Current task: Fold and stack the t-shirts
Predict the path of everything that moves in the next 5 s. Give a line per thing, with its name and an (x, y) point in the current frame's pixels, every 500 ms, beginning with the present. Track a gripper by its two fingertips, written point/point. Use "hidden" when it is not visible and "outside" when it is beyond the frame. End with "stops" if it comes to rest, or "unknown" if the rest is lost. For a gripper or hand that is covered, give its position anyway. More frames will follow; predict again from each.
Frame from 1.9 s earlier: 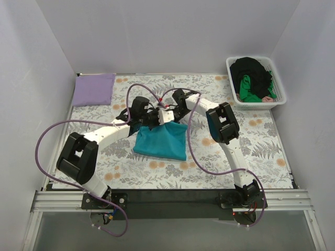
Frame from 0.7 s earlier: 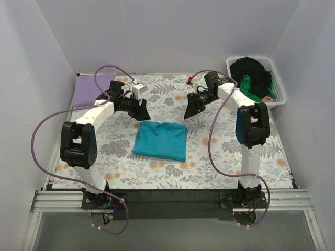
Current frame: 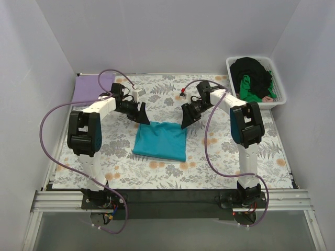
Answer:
teal t-shirt: (161, 141) (161, 141) (161, 140) (160, 140) (160, 139) (161, 136) (163, 133) (164, 133) (164, 129) (164, 124) (163, 123)
robot's left gripper: (144, 121)/(150, 123) (144, 118)/(150, 121) (143, 122)/(150, 125) (146, 122)/(147, 122) (142, 120)/(143, 120) (141, 119)/(142, 119) (140, 107)/(147, 108) (152, 121)/(156, 117) (150, 118)/(154, 113) (160, 129)/(163, 125) (158, 145)/(162, 138)
robot's right gripper: (182, 128)/(185, 126) (182, 130)/(185, 128) (183, 130)/(184, 129) (183, 129)/(183, 129) (185, 128)/(185, 128) (186, 124)/(186, 124) (184, 110)/(190, 107) (168, 122)/(171, 122) (175, 112)/(179, 111) (170, 126)/(174, 125) (166, 136)/(172, 139)

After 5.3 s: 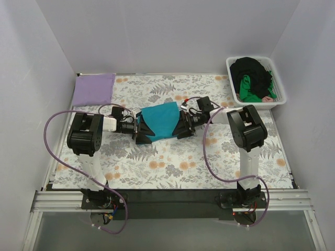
robot's left gripper: (151, 142)/(155, 135) (143, 129)/(147, 124) (110, 113)/(118, 107) (109, 126)/(117, 115) (108, 128)/(117, 116) (108, 131)/(117, 119) (108, 131)/(117, 119) (108, 131)/(117, 119) (116, 139)/(122, 126) (129, 137)/(133, 122) (137, 127)/(140, 119)
robot's right gripper: (172, 134)/(177, 138) (174, 129)/(180, 129) (154, 126)/(162, 115) (145, 132)/(148, 121) (137, 148)/(138, 139) (139, 149)/(139, 141) (135, 147)/(135, 137) (137, 147)/(137, 139) (139, 139)/(139, 139) (135, 132)/(135, 132) (132, 129)/(132, 129)

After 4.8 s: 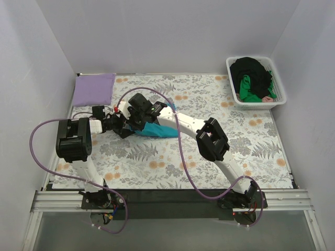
teal t-shirt: (154, 120) (154, 120) (150, 119) (141, 107) (116, 89) (109, 84) (106, 79) (105, 78) (100, 79) (98, 85) (96, 87)
robot's left gripper: (135, 132)/(138, 119) (139, 123)/(142, 116) (138, 117)/(139, 116) (128, 103)/(129, 102) (100, 81)/(102, 81) (100, 76)/(102, 76) (98, 68)/(100, 68) (98, 68)/(99, 68) (92, 67)/(94, 67) (89, 79)/(91, 78) (84, 80)/(86, 80)
robot's right gripper: (133, 129)/(133, 129) (131, 127)/(131, 127) (132, 128)/(135, 121) (156, 118)/(165, 107) (157, 122)/(165, 111) (157, 122)/(165, 111) (156, 123)/(165, 112) (156, 123)/(165, 112) (156, 123)/(165, 112) (157, 125)/(165, 114) (156, 126)/(164, 116)

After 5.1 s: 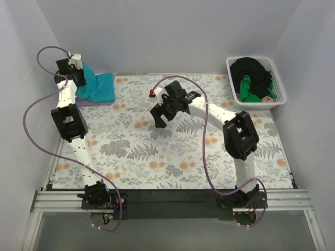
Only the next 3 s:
robot's left gripper: (84, 81)/(86, 81) (85, 81)/(87, 81) (82, 80)/(84, 80) (69, 82)/(78, 81) (67, 76)/(77, 74) (88, 83)/(103, 80) (117, 122)/(132, 121)
robot's right gripper: (156, 126)/(164, 116) (156, 128)/(165, 117) (156, 129)/(164, 118) (156, 129)/(164, 119) (155, 130)/(163, 119) (173, 119)/(183, 110) (206, 127)/(220, 120)

